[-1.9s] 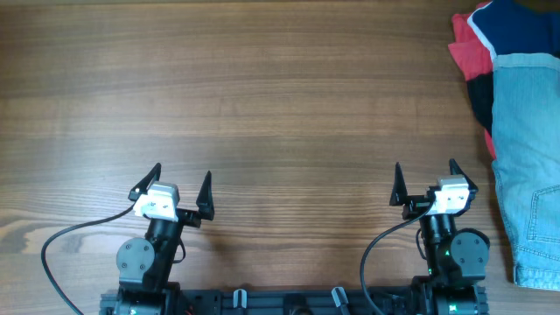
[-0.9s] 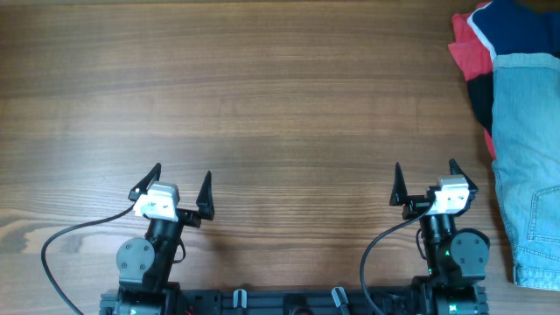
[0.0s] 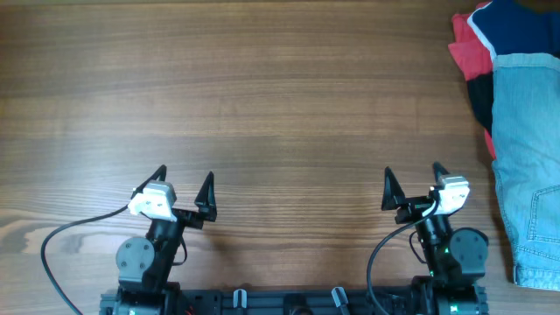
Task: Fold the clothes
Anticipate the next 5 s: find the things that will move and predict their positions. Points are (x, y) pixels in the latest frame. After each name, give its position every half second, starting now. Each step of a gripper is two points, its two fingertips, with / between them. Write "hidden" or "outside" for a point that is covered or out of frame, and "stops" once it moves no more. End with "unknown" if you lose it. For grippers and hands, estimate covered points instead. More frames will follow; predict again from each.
light blue denim shorts: (532, 168) (532, 168) (532, 168) (532, 168) (532, 168) (532, 168) (532, 166) (518, 160) (494, 153) (326, 121) (324, 117)
robot's left gripper: (166, 167)/(210, 174) (161, 173)/(206, 176) (164, 170)/(208, 166) (165, 170)/(209, 166) (165, 170)/(209, 166) (165, 170)/(209, 166) (165, 170)/(209, 166) (165, 170)/(209, 166) (165, 170)/(209, 166) (165, 170)/(209, 166) (185, 149)/(223, 149)
robot's right gripper: (388, 169)/(432, 164) (393, 161)/(437, 162) (439, 124)/(487, 140) (487, 139)/(519, 157) (493, 153)/(511, 162) (495, 143)/(495, 143) (417, 102)/(417, 103) (491, 133)/(518, 146) (493, 152)/(493, 152) (314, 104)/(356, 98) (411, 122)/(455, 141)

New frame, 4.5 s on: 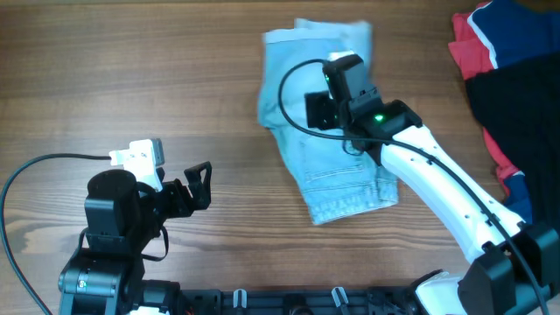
light blue denim shorts: (326, 121) (324, 117) (323, 113) (320, 110) (317, 106) (313, 102) (313, 102) (308, 109) (245, 136) (207, 151) (207, 151)
robot's left gripper: (165, 170)/(209, 166) (185, 149)/(223, 149) (305, 190)/(341, 208) (308, 183)/(344, 204) (346, 198)/(367, 234) (330, 175)/(344, 192) (332, 171)/(351, 193) (274, 156)/(275, 156) (135, 163)/(135, 162) (129, 186)/(150, 148) (207, 190)/(239, 171)
robot's right gripper: (314, 104)/(356, 98) (411, 122)/(455, 141) (441, 140)/(480, 167) (440, 140)/(479, 167) (440, 140)/(479, 167) (439, 141)/(478, 167) (439, 141)/(478, 167) (439, 141)/(478, 168) (435, 144)/(475, 167) (412, 132)/(449, 147) (340, 113)/(376, 113)

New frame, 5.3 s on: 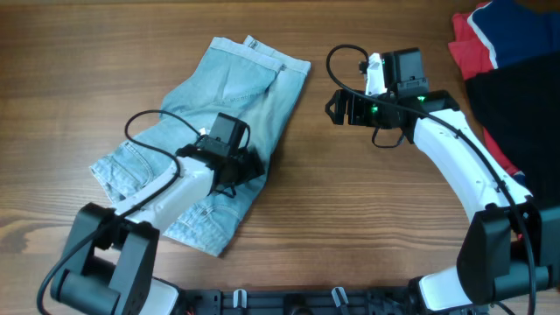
light blue denim shorts: (207, 149) (250, 182) (249, 187) (249, 187) (267, 176) (289, 162) (306, 151) (306, 151) (305, 150) (305, 125) (297, 70)
robot's left gripper: (230, 181)/(260, 168) (264, 239)/(299, 238) (261, 249)/(295, 250) (261, 249)/(295, 250) (263, 219)/(296, 215) (221, 208)/(257, 196) (230, 225)/(265, 214) (243, 227)/(254, 224) (242, 203)/(243, 203) (154, 133)/(155, 132) (187, 26)/(188, 26)
robot's right gripper: (328, 108)/(364, 110) (340, 109)/(378, 114) (331, 107)/(357, 110) (327, 104)/(332, 105) (414, 123)/(415, 123) (444, 147)/(445, 148) (445, 147)/(445, 148) (445, 148)/(446, 148) (448, 139)/(449, 140) (526, 114)/(527, 115) (469, 57)/(469, 57)

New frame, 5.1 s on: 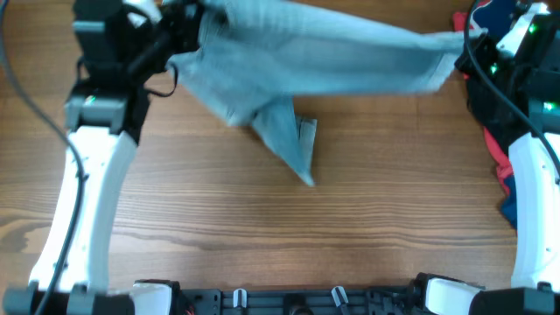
light blue denim shorts: (296, 63) (303, 81) (297, 109) (297, 132) (300, 149) (302, 154) (300, 153) (293, 153) (281, 154) stops
robot's left gripper: outside (203, 48)/(204, 48) (212, 164)/(213, 164) (211, 199)/(213, 198) (194, 208)/(214, 204) (246, 175)/(266, 173) (254, 221)/(274, 218) (209, 221)/(226, 209) (182, 212)/(195, 195) stops
robot's right gripper: (471, 40)/(472, 41) (501, 44)/(501, 44) (440, 147)/(441, 147) (454, 165)/(455, 165) (455, 174)/(488, 186) (422, 138)/(455, 151) (408, 140)/(443, 151) (408, 137)/(443, 148) (391, 151)/(423, 158) (391, 163)/(407, 167) (393, 170)/(403, 173)

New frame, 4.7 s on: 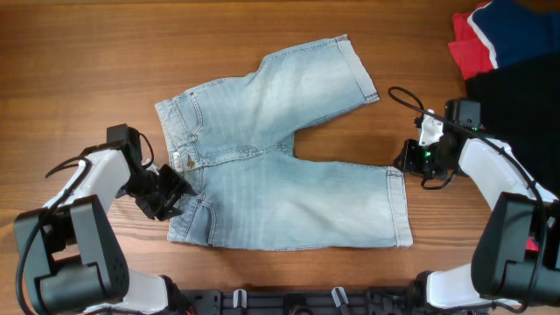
light blue denim shorts: (281, 155) (281, 154) (279, 150) (279, 149) (279, 149) (279, 153) (281, 162) (283, 171) stops
robot's left gripper: (182, 212)/(195, 196) (182, 212)/(195, 196) (181, 212)/(194, 197) (180, 212)/(193, 197) (179, 212)/(193, 197) (179, 212)/(192, 197) (178, 212)/(192, 197) (166, 207)/(184, 191) (152, 227)/(186, 196) (172, 224)/(203, 196) (197, 206)/(225, 189)
robot's right gripper: (396, 164)/(402, 166) (397, 172)/(398, 172) (401, 137)/(401, 138) (394, 107)/(407, 112) (365, 95)/(379, 101) (369, 96)/(370, 97) (400, 122)/(400, 122) (421, 128)/(440, 138) (402, 184)/(424, 196) (365, 214)/(378, 221) (350, 194)/(358, 199)

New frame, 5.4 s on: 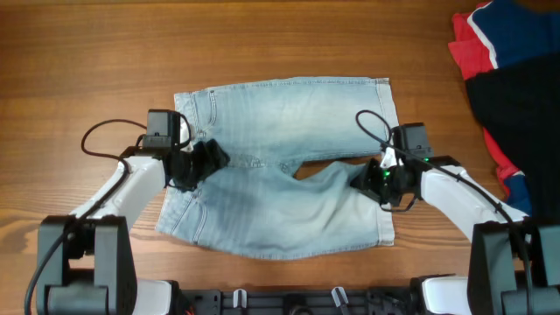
light blue denim shorts: (281, 165) (289, 145) stops
robot's left gripper: (204, 174)/(229, 158) (208, 148)/(231, 131) (185, 185)/(217, 163) (177, 226)/(204, 196) (179, 216)/(195, 198) (186, 211)/(187, 210) (186, 212)/(188, 211) (186, 213)/(188, 211) (187, 213)/(188, 211) (187, 213)/(188, 212) (191, 220)/(191, 220)
robot's right gripper: (356, 185)/(363, 190) (390, 162)/(398, 167) (410, 166)/(424, 172) (402, 189)/(416, 195) (398, 187)/(412, 194) (381, 222)/(393, 231) (373, 225)/(379, 234) (376, 230)/(383, 241) (389, 223)/(397, 237) (390, 212)/(393, 219) (401, 224)/(402, 225)

